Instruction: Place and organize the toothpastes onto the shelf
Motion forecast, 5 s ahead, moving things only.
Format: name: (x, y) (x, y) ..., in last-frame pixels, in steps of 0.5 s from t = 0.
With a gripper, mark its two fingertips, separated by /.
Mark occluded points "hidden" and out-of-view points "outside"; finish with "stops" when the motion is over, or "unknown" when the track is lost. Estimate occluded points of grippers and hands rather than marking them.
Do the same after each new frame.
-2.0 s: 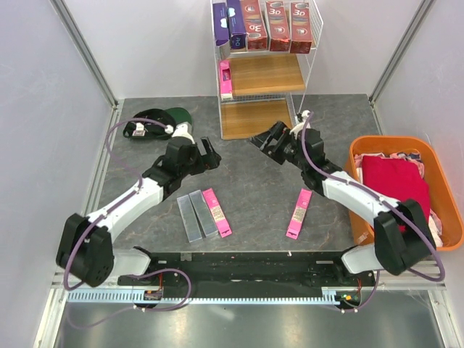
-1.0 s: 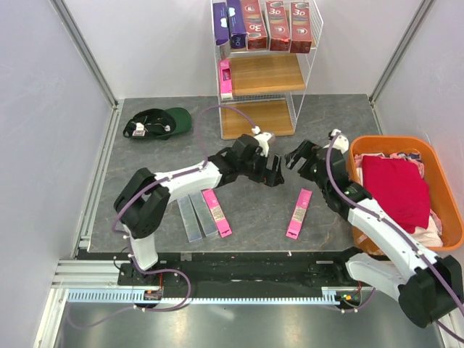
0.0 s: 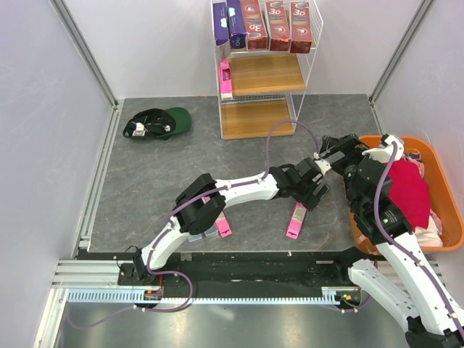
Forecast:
pink toothpaste box: (299, 213) (287, 208) (276, 208) (247, 193) (225, 190) (216, 190) (215, 188) (215, 187) (220, 182) (231, 172) (251, 149)
robot's left gripper: (299, 191)/(315, 205) (299, 192)/(306, 199) (288, 190)/(295, 196) (260, 168)/(269, 171) (221, 169)/(227, 165) (208, 173)/(210, 167) (207, 168)/(209, 162) (209, 167)/(210, 161) (206, 169)/(208, 156) (204, 169)/(207, 155) (202, 170)/(207, 156)
robot's right gripper: (326, 136)/(346, 150) (324, 137)/(344, 150) (320, 136)/(341, 148) (312, 136)/(333, 146) (285, 147)/(307, 154) (236, 182)/(259, 180) (215, 204)/(237, 196) (214, 199)/(223, 196) (216, 198)/(223, 195) (232, 182)/(239, 182) (258, 158)/(262, 160)

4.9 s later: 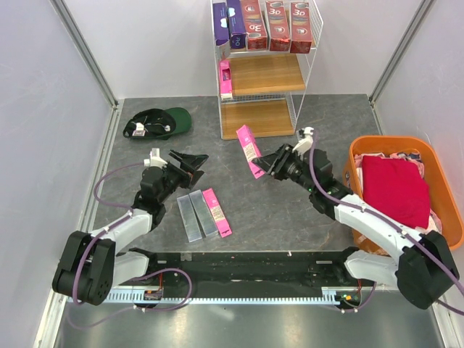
pink toothpaste box: (251, 152) (250, 133) (248, 111) (243, 97) (240, 88) (239, 81) (240, 82) (239, 83) (237, 83) (238, 80) (239, 78)
robot's left gripper: (203, 170)/(207, 156) (202, 169)/(207, 155) (203, 169)/(207, 155) (203, 171)/(208, 156) (205, 171)/(210, 157) (206, 171)/(211, 157) (208, 171)/(213, 156) (210, 172)/(215, 157) (210, 171)/(215, 157) (211, 171)/(216, 157) (210, 167)/(217, 153)
robot's right gripper: (254, 160)/(258, 162) (260, 149)/(262, 152) (252, 120)/(254, 123) (246, 106)/(248, 109) (241, 92)/(242, 96) (240, 85)/(242, 93) (239, 91)/(244, 103) (243, 91)/(249, 103) (245, 96)/(247, 101) (240, 92)/(242, 97) (245, 105)/(248, 110)

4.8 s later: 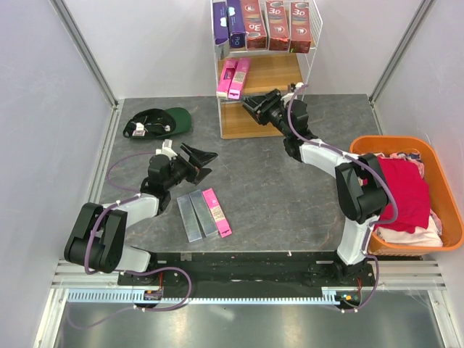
pink toothpaste box: (217, 212) (217, 212) (217, 212) (217, 212) (219, 211) (220, 210) (221, 200) (224, 177) (227, 164) (226, 164) (223, 159)
silver toothpaste box: (189, 218) (189, 218) (189, 218) (189, 219) (188, 220) (187, 221) (185, 223) (182, 223) stops
robot's left gripper: (211, 168)/(216, 154) (208, 163)/(220, 151) (218, 179)/(236, 173) (207, 192)/(227, 188) (207, 198)/(227, 194) (210, 195)/(229, 194) (205, 203)/(220, 203) (215, 193)/(225, 192) (224, 148)/(231, 145) (219, 155)/(223, 149) (221, 153)/(224, 148)
robot's right gripper: (242, 99)/(245, 105) (251, 119)/(255, 124) (256, 152)/(262, 157) (257, 161)/(263, 165) (255, 162)/(261, 167) (253, 163)/(259, 168) (253, 165)/(259, 170) (252, 163)/(263, 171) (250, 156)/(266, 160) (222, 182)/(243, 177) (226, 178)/(244, 175)

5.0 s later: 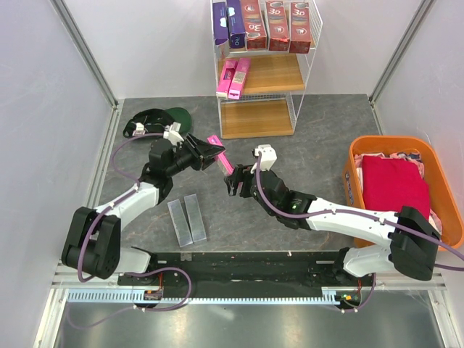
pink toothpaste box: (223, 159) (224, 159) (228, 161) (248, 149) (256, 137) (257, 109) (257, 77) (255, 72) (249, 72) (249, 77) (249, 77)
robot's left gripper: (221, 153)/(224, 148) (222, 153)/(224, 147) (218, 156)/(224, 144) (197, 150)/(209, 139) (193, 153)/(206, 141) (192, 154)/(206, 143) (191, 155)/(205, 143) stops
robot's right gripper: (226, 178)/(244, 175) (228, 177)/(238, 175) (232, 174)/(240, 172) (253, 162)/(258, 164) (260, 155)/(264, 158) (266, 116)/(269, 119) (259, 92)/(262, 97) (256, 86)/(258, 92) (247, 85)/(250, 91) (239, 86)/(246, 100) (244, 96)/(253, 110)

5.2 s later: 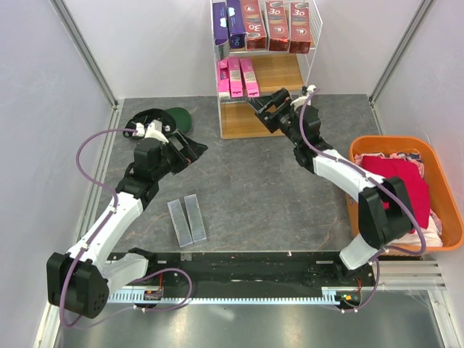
silver toothpaste box: (195, 218) (195, 218) (195, 218) (195, 218) (196, 218) (199, 216) (209, 206) (216, 195) (210, 187) (208, 182) (207, 181)
robot's left gripper: (190, 157)/(205, 146) (190, 161)/(209, 152) (189, 189)/(211, 184) (185, 194)/(206, 190) (185, 200)/(201, 198) (191, 200)/(202, 199) (206, 185)/(216, 182) (207, 175)/(215, 171) (195, 171)/(197, 164) stops
robot's right gripper: (248, 100)/(257, 112) (255, 139)/(267, 149) (254, 146)/(265, 156) (253, 150)/(265, 160) (252, 152)/(264, 162) (252, 153)/(263, 163) (252, 155)/(264, 165) (244, 162)/(260, 167) (232, 186)/(250, 183) (217, 207)/(230, 201) (213, 198)/(225, 192)

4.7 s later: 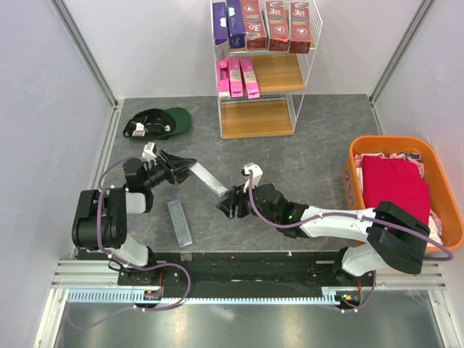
silver toothpaste box: (207, 181) (207, 181) (207, 181) (208, 181) (218, 170) (235, 150) (252, 130) (262, 104) (263, 79) (267, 73) (262, 76)
robot's left gripper: (196, 167)/(196, 160) (196, 168)/(196, 161) (197, 169)/(196, 159) (188, 167)/(193, 154) (177, 168)/(185, 154) (179, 169)/(188, 156) (185, 169)/(196, 157) (191, 170)/(203, 159) stops
robot's right gripper: (217, 205)/(228, 199) (213, 196)/(223, 192) (214, 196)/(223, 192) (214, 194)/(222, 191) (231, 178)/(237, 179) (255, 160)/(258, 164) (271, 146)/(271, 150) (275, 117)/(275, 121) (273, 89)/(273, 94) (275, 81)/(276, 87) (268, 85)/(270, 91)

